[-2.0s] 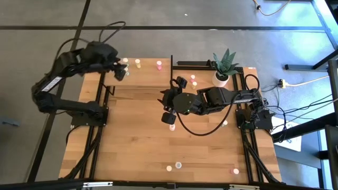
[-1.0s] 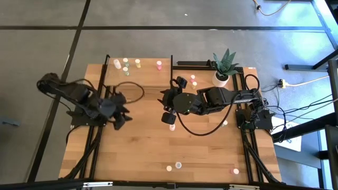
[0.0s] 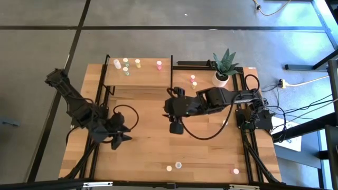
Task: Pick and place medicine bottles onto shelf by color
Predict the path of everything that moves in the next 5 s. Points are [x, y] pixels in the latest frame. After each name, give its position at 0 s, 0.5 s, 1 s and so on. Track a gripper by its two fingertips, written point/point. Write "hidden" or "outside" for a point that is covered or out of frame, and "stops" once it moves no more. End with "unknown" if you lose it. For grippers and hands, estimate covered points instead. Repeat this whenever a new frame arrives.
robot's left gripper: [131, 131]/[132, 138] [128, 135]/[127, 143] [126, 137]/[126, 145] [126, 137]/[126, 145] [126, 137]/[126, 145] [126, 137]/[126, 145] [126, 137]/[126, 145] [127, 137]/[126, 145] [127, 137]/[126, 145] [128, 135]/[127, 143] [128, 134]/[128, 142]
robot's right gripper: [163, 116]/[164, 109] [167, 131]/[166, 124] [165, 137]/[165, 131] [167, 139]/[167, 133] [168, 138]/[167, 129] [169, 136]/[168, 126] [175, 132]/[174, 123] [179, 126]/[178, 116] [183, 126]/[184, 116] [178, 132]/[179, 122] [173, 130]/[173, 121]

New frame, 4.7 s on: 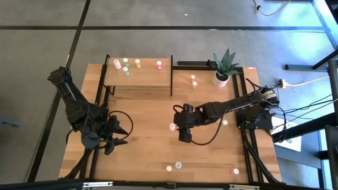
white medicine bottle: [172, 127] [172, 127] [172, 127] [172, 127] [172, 127] [170, 127] [163, 125] [153, 127] [145, 130] stops
robot's right gripper: [176, 130]/[178, 121] [173, 131]/[173, 122] [173, 131]/[173, 123] [173, 130]/[173, 122] [171, 130]/[172, 122] [170, 129]/[171, 124] [165, 128]/[166, 124] [150, 127]/[150, 122] [141, 132]/[142, 127] stops

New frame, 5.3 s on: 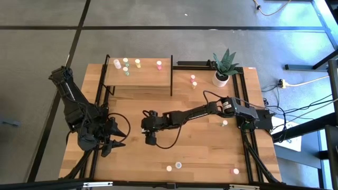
robot's left gripper: [126, 137]/[125, 145] [126, 137]/[125, 145] [128, 135]/[128, 143] [134, 132]/[135, 140] [139, 128]/[142, 135] [144, 127]/[146, 134] [144, 126]/[146, 133] [144, 126]/[146, 133] [143, 125]/[146, 132] [144, 127]/[146, 131] [144, 128]/[145, 132]
robot's right gripper: [142, 133]/[143, 126] [142, 131]/[143, 125] [141, 136]/[141, 129] [147, 132]/[147, 124] [151, 132]/[151, 124] stops

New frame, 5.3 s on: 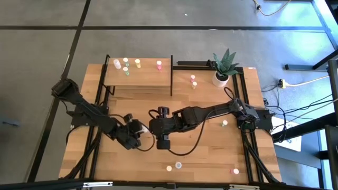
white medicine bottle: [144, 130] [138, 120] [132, 110] [127, 100] [122, 91] [117, 81] hidden hidden hidden hidden [121, 72]
robot's left gripper: [142, 128]/[144, 131] [135, 118]/[136, 122] [128, 107]/[130, 111] [124, 100]/[126, 104] [117, 91]/[120, 93] [114, 84]/[118, 86] [111, 81]/[115, 82] stops

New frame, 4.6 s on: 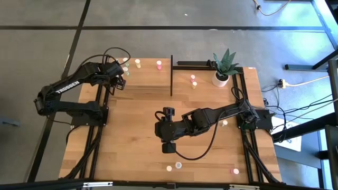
robot's left gripper: [111, 80]/[114, 82] [110, 81]/[114, 82] [110, 82]/[114, 84] [111, 81]/[114, 83] [119, 75]/[122, 77] [117, 74]/[121, 75] [117, 74]/[121, 75] [117, 74]/[121, 75] [116, 73]/[120, 74] [115, 72]/[122, 74] [115, 72]/[123, 76]
robot's right gripper: [156, 135]/[157, 126] [156, 133]/[157, 124] [160, 118]/[161, 109] [167, 88]/[171, 81] [169, 79]/[174, 72] [166, 87]/[170, 80] [164, 95]/[168, 88] stops

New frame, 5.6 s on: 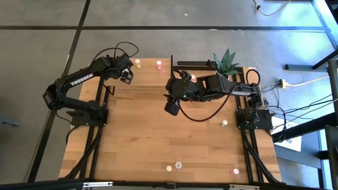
white medicine bottle: hidden hidden hidden hidden hidden hidden hidden [122, 70] [118, 67] [120, 79] [122, 89]
robot's left gripper: [115, 72]/[123, 75] [116, 72]/[124, 76] [116, 73]/[124, 77] [116, 72]/[123, 76] [117, 73]/[124, 76] [117, 73]/[124, 76] [118, 73]/[123, 75] [115, 74]/[120, 77] [110, 75]/[115, 77] [110, 82]/[114, 85] [129, 93]/[131, 97]

